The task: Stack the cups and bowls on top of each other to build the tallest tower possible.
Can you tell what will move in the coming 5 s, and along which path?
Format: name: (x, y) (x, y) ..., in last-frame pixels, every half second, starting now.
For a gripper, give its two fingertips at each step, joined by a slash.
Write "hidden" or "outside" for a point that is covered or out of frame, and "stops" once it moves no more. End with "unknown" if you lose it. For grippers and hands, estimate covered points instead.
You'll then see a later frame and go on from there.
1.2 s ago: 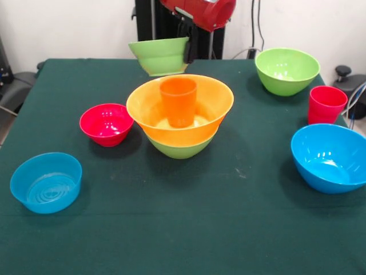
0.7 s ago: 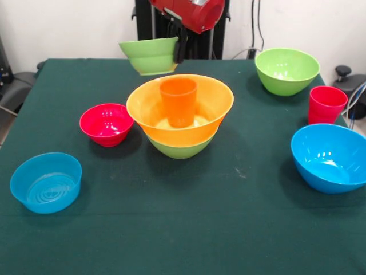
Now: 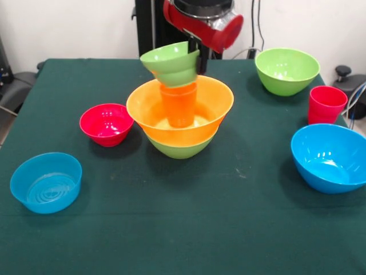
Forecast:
small green bowl: (171, 64) (178, 77) (181, 87) (186, 83) (187, 68) (180, 51) (170, 57) (163, 64) (163, 64) (167, 65) (171, 69)
gripper: (196, 71)/(196, 71) (203, 88)/(203, 88) (206, 97)/(206, 97) (212, 93)/(212, 93) (213, 78)/(213, 78) (206, 59)/(206, 59) (192, 65)/(192, 65) (184, 74)/(184, 74) (185, 73)/(185, 73) (189, 70)/(189, 70) (191, 76)/(191, 76)

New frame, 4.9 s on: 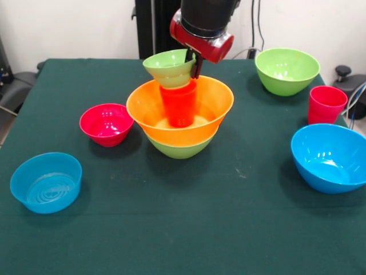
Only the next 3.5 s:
small green bowl: (170, 68) (172, 72) (173, 72) (175, 74) (176, 76) stops
gripper: (191, 75)/(191, 75) (192, 79)/(192, 79) (193, 79)/(193, 79) (196, 81)/(196, 81) (196, 86)/(196, 86) (196, 85)/(196, 85) (206, 94)/(188, 83) (214, 90)/(196, 80)

